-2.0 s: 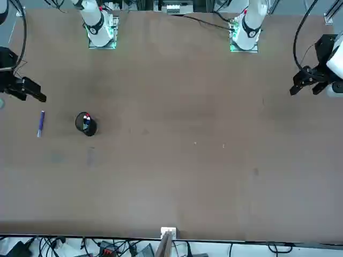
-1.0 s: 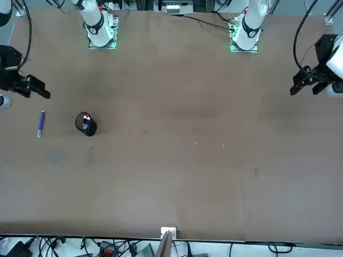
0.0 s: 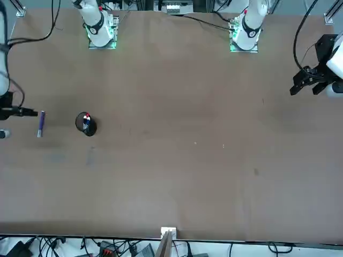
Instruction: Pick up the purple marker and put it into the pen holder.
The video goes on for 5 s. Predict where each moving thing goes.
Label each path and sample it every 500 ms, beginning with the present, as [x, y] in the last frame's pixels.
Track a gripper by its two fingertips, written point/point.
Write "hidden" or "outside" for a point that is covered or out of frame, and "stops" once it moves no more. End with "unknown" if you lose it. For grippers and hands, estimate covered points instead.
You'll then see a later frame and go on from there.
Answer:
purple marker: [41, 124] [41, 124] [41, 124] [41, 124] [41, 124] [42, 124] [38, 122] [37, 121] [44, 122] [50, 124] hidden
left gripper: [38, 114]/[23, 115] [41, 122]/[26, 122] [44, 130]/[29, 129] [45, 134]/[32, 133] [46, 134]/[36, 133] [44, 134]/[38, 134] [40, 134]/[33, 134] [38, 133]/[32, 133] [44, 132]/[38, 131] [49, 130]/[44, 128] [68, 127]/[63, 125]

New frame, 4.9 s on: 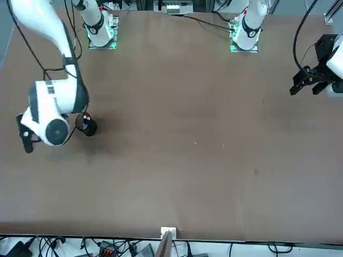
left gripper: [64, 127]/[59, 125] [78, 126]/[74, 123] [79, 127]/[77, 124] [80, 128]/[78, 124] [81, 130]/[79, 122] [83, 132]/[79, 120] [84, 132]/[78, 120] [85, 133]/[77, 120] [68, 139]/[69, 127] [61, 121]/[55, 127] [56, 110]/[50, 109]

